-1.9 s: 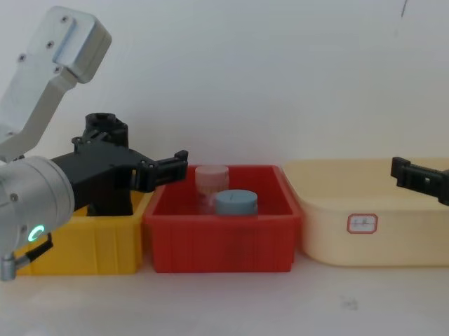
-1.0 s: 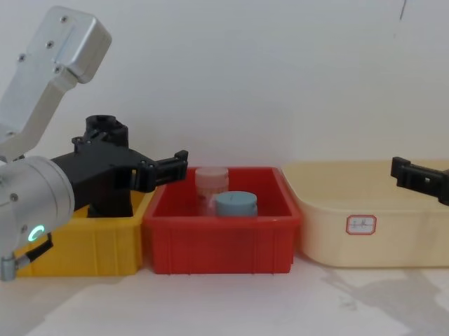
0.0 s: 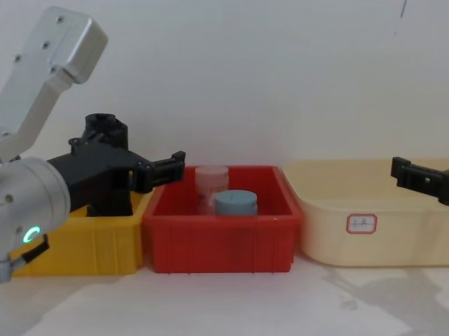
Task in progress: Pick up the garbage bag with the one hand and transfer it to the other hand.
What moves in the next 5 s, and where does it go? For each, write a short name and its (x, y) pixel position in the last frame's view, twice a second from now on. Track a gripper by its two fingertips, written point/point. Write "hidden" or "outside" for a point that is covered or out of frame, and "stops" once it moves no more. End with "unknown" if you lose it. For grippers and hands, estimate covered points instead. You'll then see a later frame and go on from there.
black garbage bag roll: (108, 188) (108, 188) (108, 188) (108, 188) (108, 188) (108, 188) (107, 188) (106, 188) (106, 188) (109, 184) (118, 158)
left gripper: (182, 169)/(128, 159) (148, 175)/(95, 163) (114, 180)/(62, 167) (101, 180)/(51, 167) (113, 171)/(63, 160) (130, 169)/(81, 161) (127, 170)/(85, 162) (123, 170)/(89, 163) (121, 169)/(92, 163) (122, 166)/(94, 159) (129, 140)/(101, 133)

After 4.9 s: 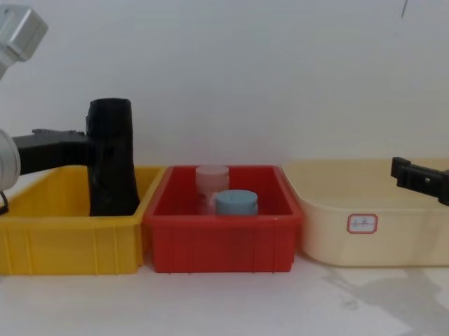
black garbage bag roll: (112, 166) (139, 126) (182, 89) (242, 64) (287, 60) (318, 66) (333, 73) (336, 77) (337, 80) (349, 108) (365, 142)
left gripper: (125, 148)/(96, 141) (148, 108)/(123, 102) (188, 67)/(167, 64) (248, 37)/(230, 38) (292, 31)/(276, 33) (321, 38)/(305, 39) (337, 45)/(321, 45) (343, 49)/(328, 47) (348, 51)/(334, 49) (316, 52)/(299, 50) (274, 51)/(255, 51)
right gripper: (394, 168)/(446, 175) (394, 168)/(446, 175) (384, 158)/(441, 158) (357, 138)/(417, 130) (328, 130)/(385, 124) (311, 124)/(363, 119) (297, 106)/(345, 105) (297, 99)/(337, 99) (300, 96)/(332, 96) (315, 100)/(346, 100) (332, 106)/(364, 106)

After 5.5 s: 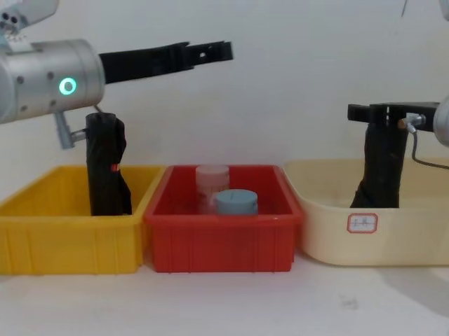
left gripper: (232, 51)/(211, 52) (214, 62)/(193, 64) (196, 73)/(174, 75) (184, 80)/(161, 81) stops
right gripper: (349, 113)/(382, 112) (341, 104)/(382, 102) (332, 96)/(381, 92) (310, 88)/(364, 83) (284, 94)/(338, 87) (253, 112)/(305, 103) (224, 142)/(274, 129) (211, 176)/(260, 159) (204, 197)/(252, 180) (205, 205)/(245, 190) (211, 207)/(241, 196)

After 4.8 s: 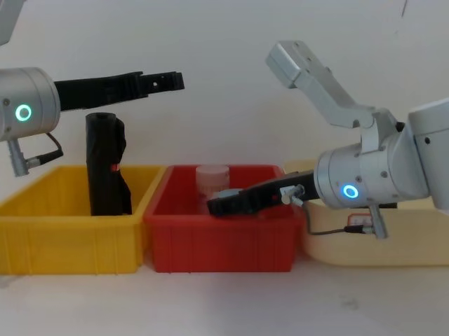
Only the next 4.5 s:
small jar with blue lid: (233, 223) (239, 223) (247, 192) (272, 175) (301, 164) (326, 184) (344, 218) stops
right gripper: (209, 208)/(240, 197) (215, 207)/(242, 196) (221, 173)/(248, 165) (246, 133)/(275, 127) (276, 94)/(308, 90) (289, 80)/(331, 75) (289, 85)/(342, 78) (282, 99)/(336, 92) (275, 113)/(329, 106) (271, 122)/(326, 114)

